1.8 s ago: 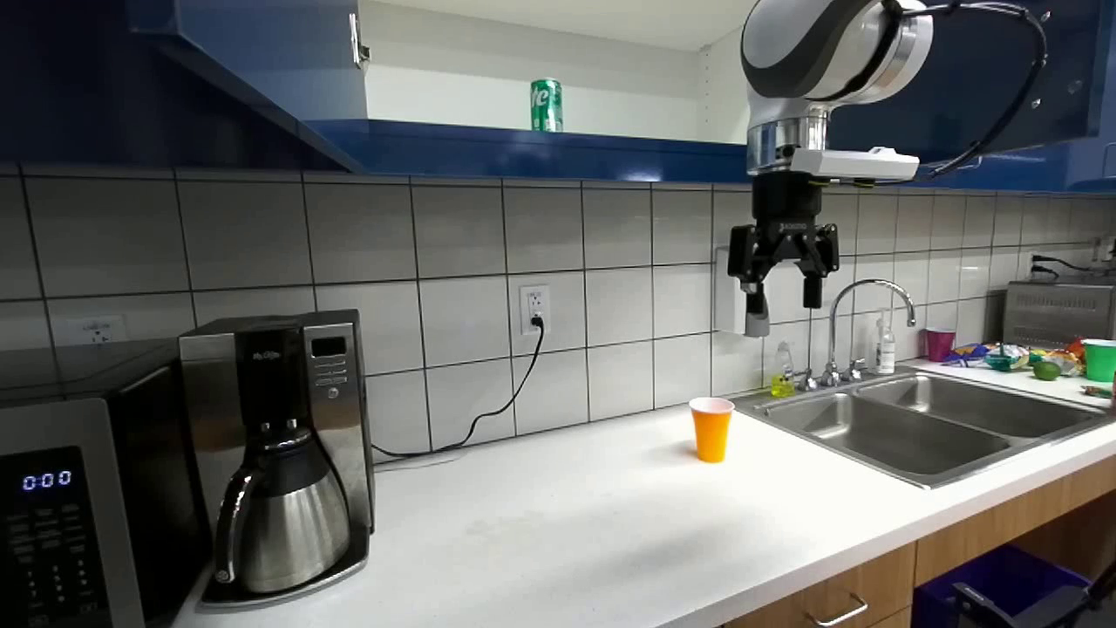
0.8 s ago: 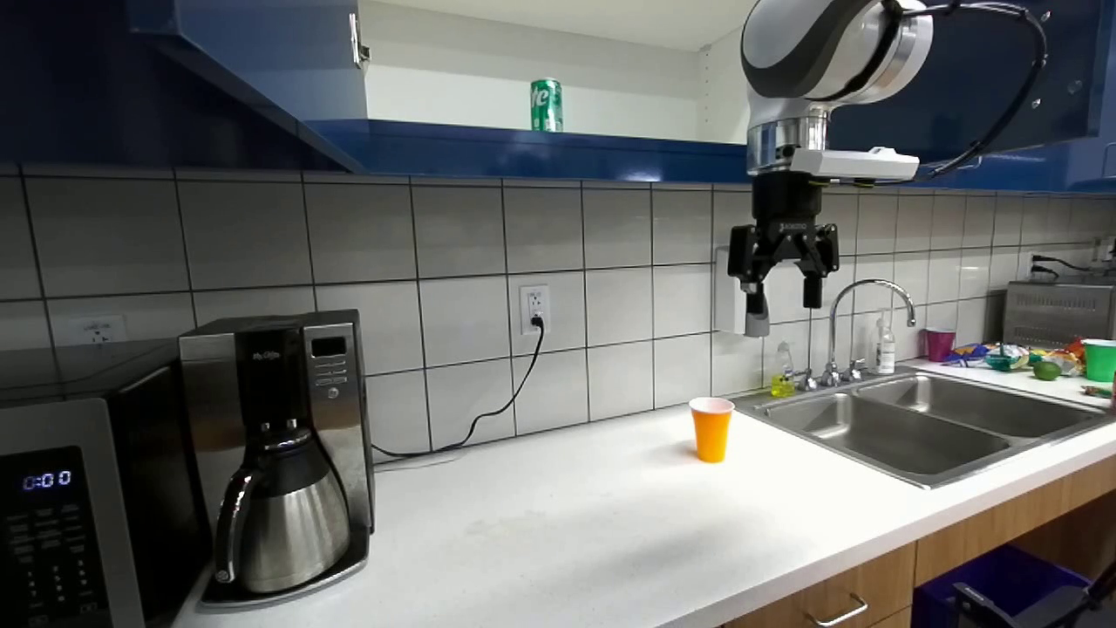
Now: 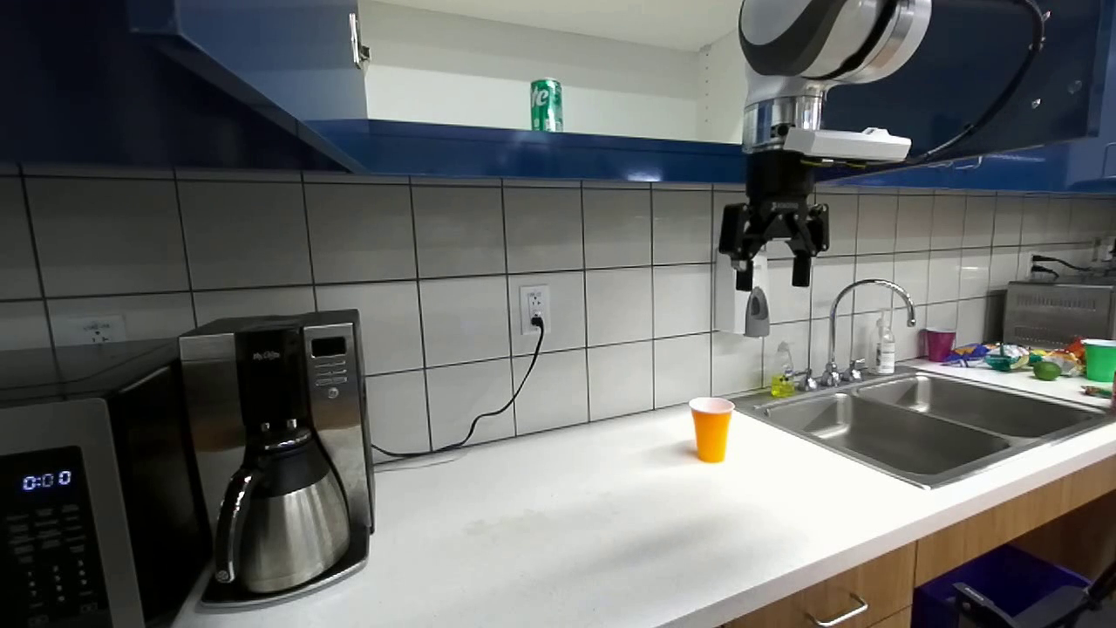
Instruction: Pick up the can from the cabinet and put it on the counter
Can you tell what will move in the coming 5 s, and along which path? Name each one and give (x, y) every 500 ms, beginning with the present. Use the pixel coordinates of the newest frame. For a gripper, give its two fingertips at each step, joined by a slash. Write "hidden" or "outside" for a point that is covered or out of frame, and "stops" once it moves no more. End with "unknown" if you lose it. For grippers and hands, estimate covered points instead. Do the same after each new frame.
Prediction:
gripper: (798, 287)/(748, 292) (776, 254)/(728, 257) (741, 207)/(694, 208) (718, 157)/(670, 154) (691, 121)/(642, 115) (653, 100)/(603, 91) (629, 104)/(580, 97) (611, 107)/(564, 101) (594, 106)/(547, 99) (589, 99)/(542, 93) (580, 110)/(534, 105)

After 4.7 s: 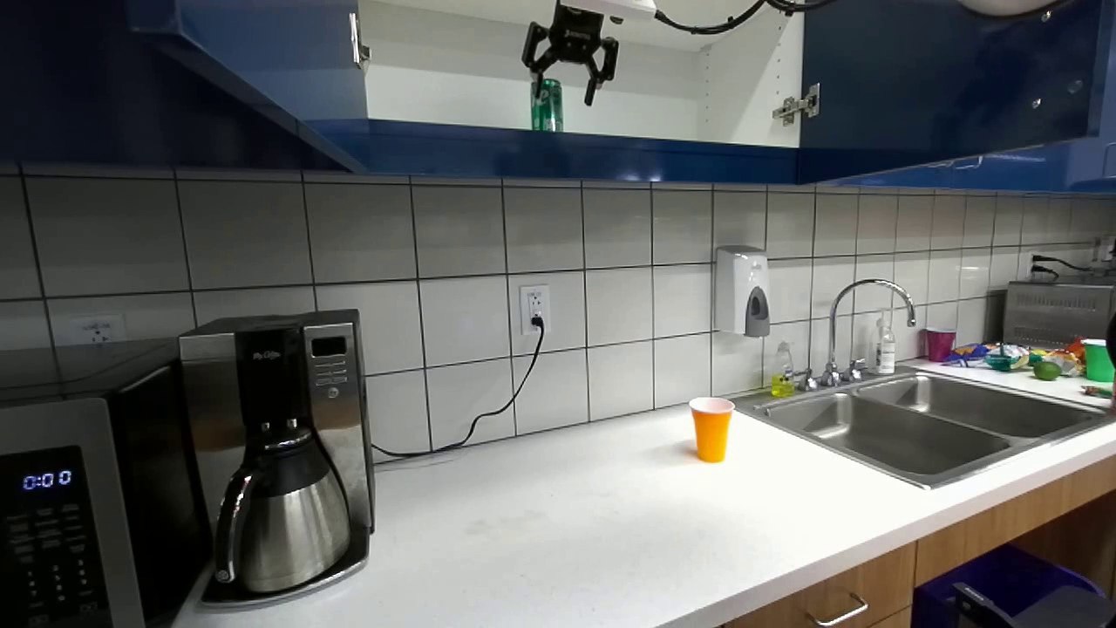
green soda can: (546, 110) (546, 110) (546, 110) (546, 110) (546, 110) (546, 110) (548, 109) (549, 104) (555, 82) (582, 78) (610, 75)
gripper: (586, 103)/(539, 98) (576, 114)/(530, 109) (573, 122)/(528, 118) (574, 122)/(528, 118) (572, 120)/(527, 117) (565, 124)/(532, 122) (562, 125)/(532, 123) (562, 119)/(532, 116) (570, 94)/(539, 91) (585, 85)/(553, 81) (627, 91)/(592, 87)

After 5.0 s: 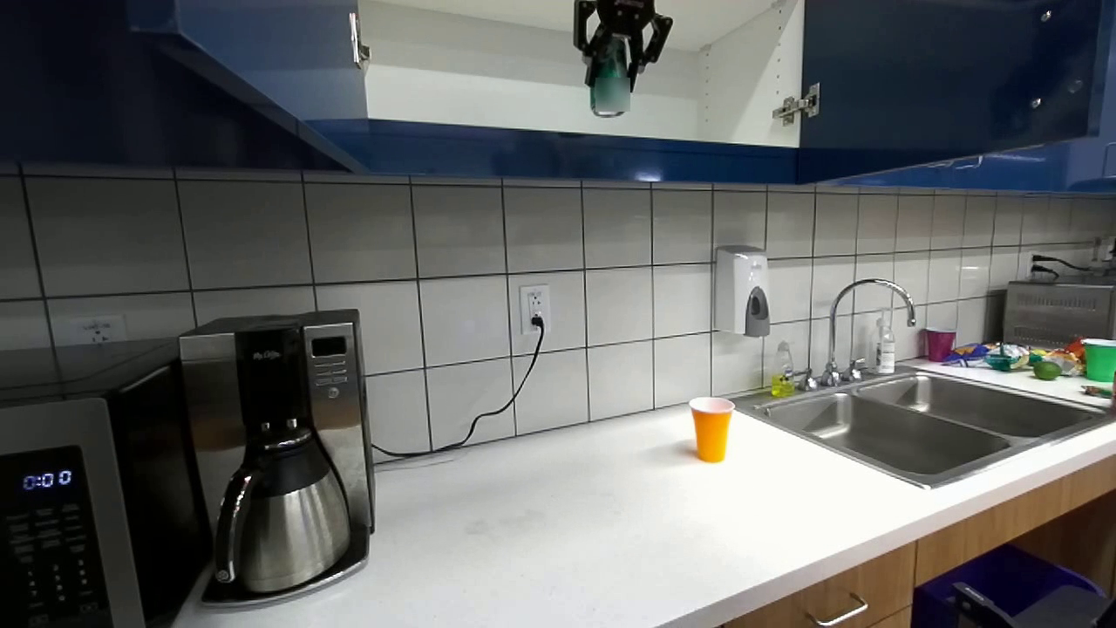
green soda can: (610, 75) (646, 96) (664, 125) (673, 163) (673, 202) (673, 244) (673, 286) (668, 329) (663, 359) (660, 383) (658, 399)
gripper: (627, 91)/(592, 87) (664, 112)/(628, 108) (682, 138)/(646, 134) (689, 178)/(653, 175) (689, 216)/(653, 214) (689, 250)/(654, 250) (688, 295)/(655, 296) (683, 337)/(650, 340) (678, 369)/(646, 372) (675, 391)/(643, 395) (672, 410)/(641, 414)

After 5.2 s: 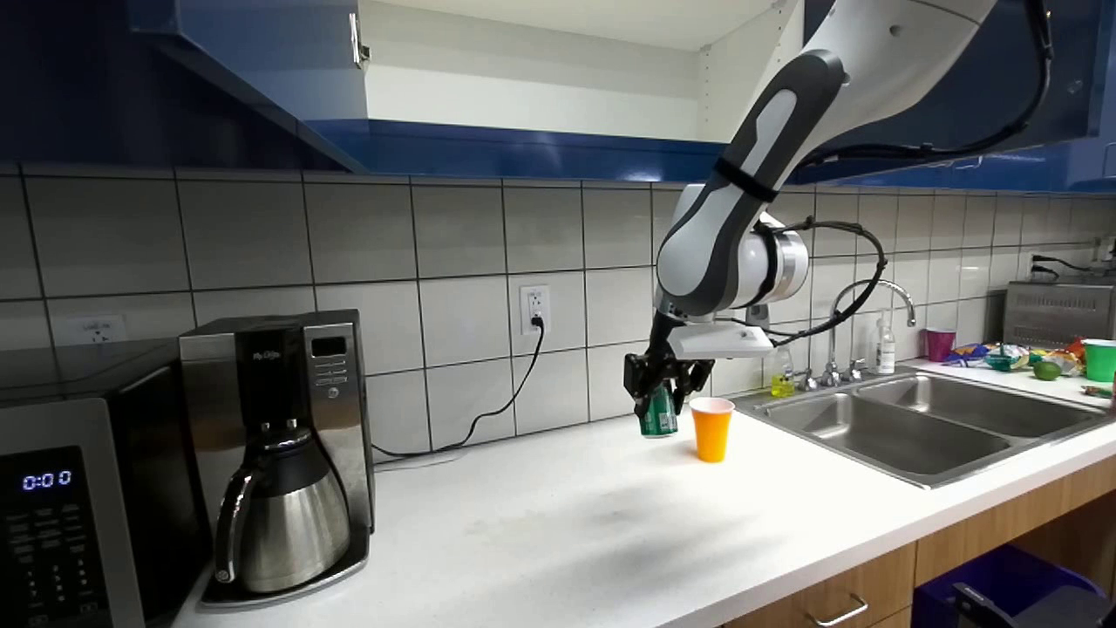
green soda can: (657, 405) (657, 405) (657, 407) (657, 425) (648, 435) (640, 446) (631, 455) (621, 464) (613, 471) stops
gripper: (672, 411)/(641, 416) (672, 411)/(641, 415) (672, 413)/(641, 417) (672, 429)/(641, 434) (664, 443)/(634, 448) (653, 453)/(623, 457) (646, 462)/(618, 467) (635, 473)/(606, 477) (626, 479)/(598, 484) (622, 482)/(593, 486) (629, 476)/(587, 483)

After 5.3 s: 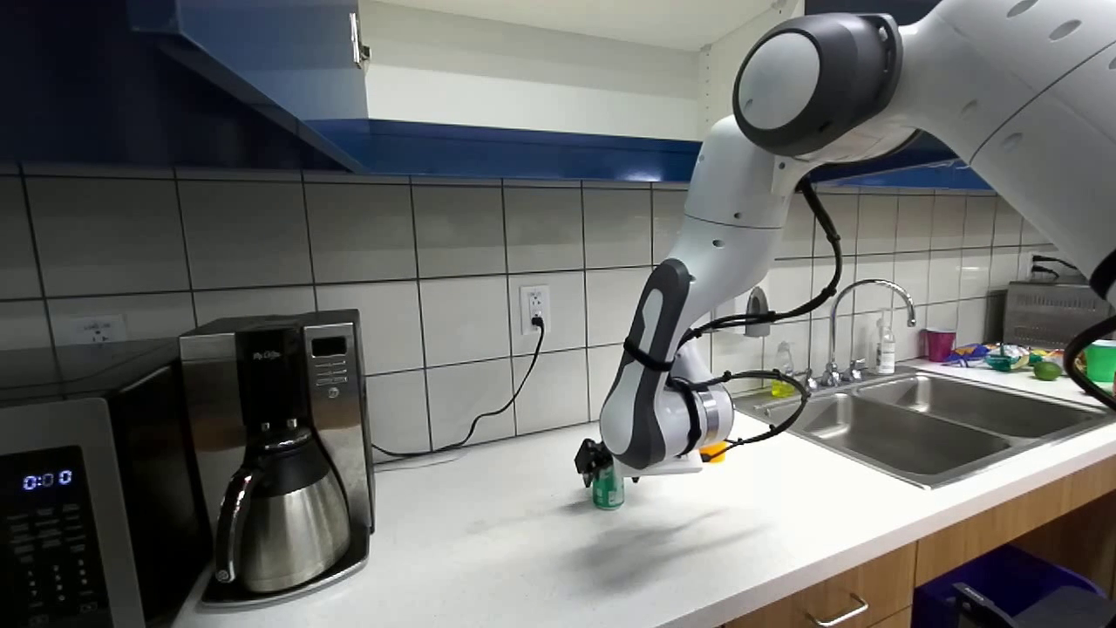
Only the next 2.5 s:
gripper: (631, 477)/(589, 484) (640, 474)/(596, 480) (642, 465)/(598, 472) (660, 465)/(615, 476) (682, 442)/(637, 455) (686, 428)/(641, 439)

